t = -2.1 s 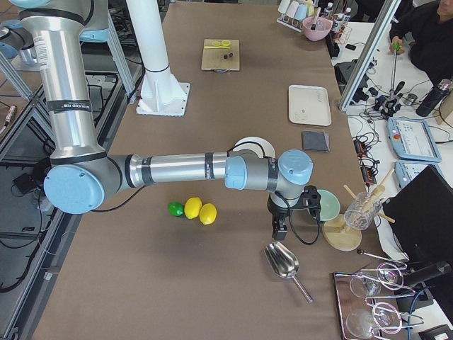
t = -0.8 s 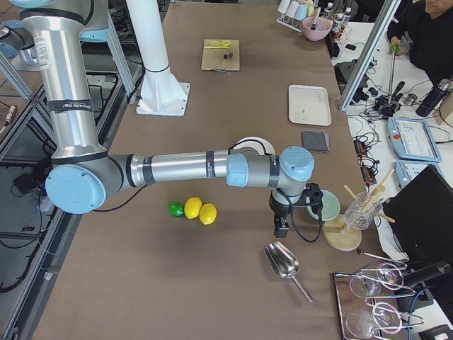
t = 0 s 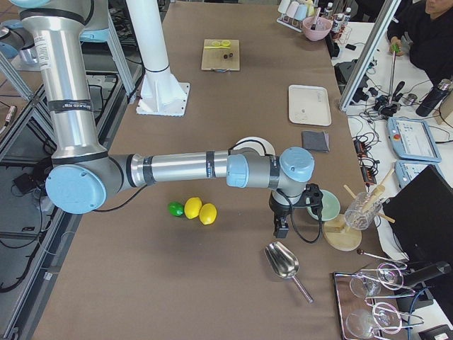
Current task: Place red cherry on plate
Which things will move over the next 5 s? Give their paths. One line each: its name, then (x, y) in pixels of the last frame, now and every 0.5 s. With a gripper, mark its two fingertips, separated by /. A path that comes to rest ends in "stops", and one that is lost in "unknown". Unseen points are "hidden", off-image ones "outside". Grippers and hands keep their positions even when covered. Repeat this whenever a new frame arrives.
robot's right gripper: (274, 209)/(277, 234) (274, 209)/(276, 234) (274, 209)/(277, 233) (274, 209)/(276, 233) (274, 208)/(277, 233) (274, 209)/(277, 233) (273, 210)/(276, 235) (273, 210)/(276, 235) (274, 207)/(277, 232) (281, 186)/(283, 207) (275, 165)/(277, 184)

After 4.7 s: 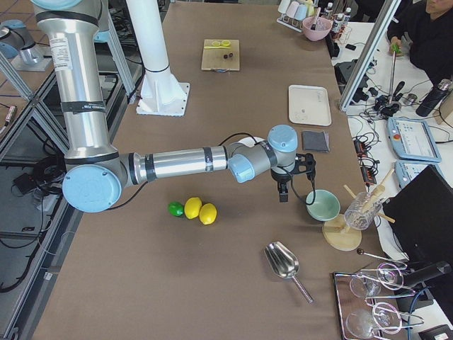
round white plate: (254, 153) (254, 153) (254, 153) (254, 153) (254, 151) (256, 142) (258, 132) (255, 119) (252, 107) (249, 97) (249, 97)
robot's left gripper: outside outside/(275, 2) outside/(275, 3) outside/(275, 3) outside/(275, 3) outside/(275, 3) outside/(275, 3) outside/(276, 3) outside/(277, 3) (280, 13)/(279, 17) (270, 35)/(269, 39)
robot's right gripper: (280, 176)/(282, 196) (271, 162)/(273, 180) (258, 158)/(260, 175) (256, 161)/(257, 176) (257, 166)/(257, 169) (260, 157)/(260, 159) (264, 128)/(264, 130) (256, 111)/(256, 112) (251, 109)/(251, 110) (250, 105)/(250, 111) (257, 98)/(257, 114)

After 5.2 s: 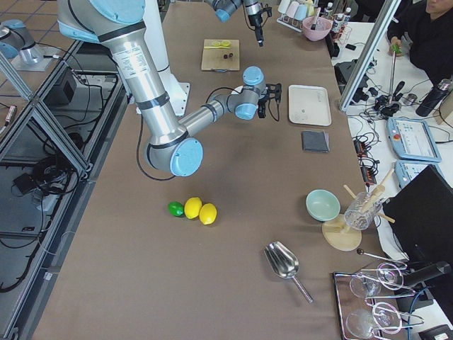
dark red cherry: (225, 57) (225, 57) (225, 57) (225, 57) (225, 57) (225, 56) (226, 56) (227, 55) (237, 52) (241, 62) (241, 77)
dark red cherry: (231, 55) (231, 55) (231, 55) (231, 55) (231, 55) (231, 55) (232, 55) (233, 55) (243, 51) (246, 62) (248, 77)
robot's left gripper: (262, 42)/(261, 46) (244, 45)/(244, 52) (234, 46)/(234, 54) (229, 51)/(228, 57) (228, 53)/(228, 57) (226, 54)/(226, 58) (225, 56)/(225, 58) (227, 55)/(227, 55) (238, 51)/(239, 51) (249, 64)/(250, 65) (244, 84)/(244, 85)
robot's right gripper: (264, 100)/(263, 116) (276, 111)/(276, 128) (279, 113)/(279, 130) (279, 115)/(279, 132) (279, 116)/(279, 133) (278, 118)/(278, 135) (278, 119)/(277, 136) (278, 119)/(278, 136) (278, 119)/(278, 136) (278, 121)/(277, 138) (278, 124)/(277, 141)

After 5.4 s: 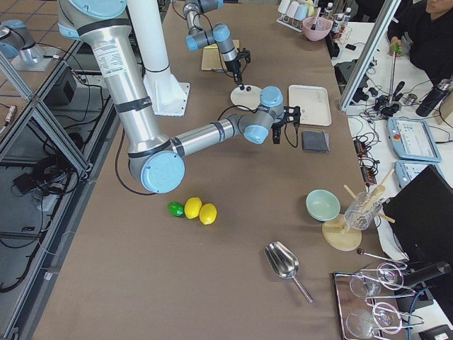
dark red cherry: (242, 88) (243, 94) stops
robot's left gripper: (240, 93)/(240, 94) (242, 95)/(242, 96) (250, 85)/(250, 92) (277, 52)/(276, 61) (289, 24)/(290, 33) outside/(284, 8) outside outside outside stops
robot's right gripper: (279, 124)/(278, 142) (280, 125)/(279, 143) (283, 126)/(282, 144) (293, 143)/(294, 161) (294, 184)/(301, 205) (270, 218)/(276, 244) (263, 231)/(268, 258) (268, 227)/(272, 254) (279, 215)/(284, 242) (276, 215)/(280, 241) (273, 215)/(276, 242)

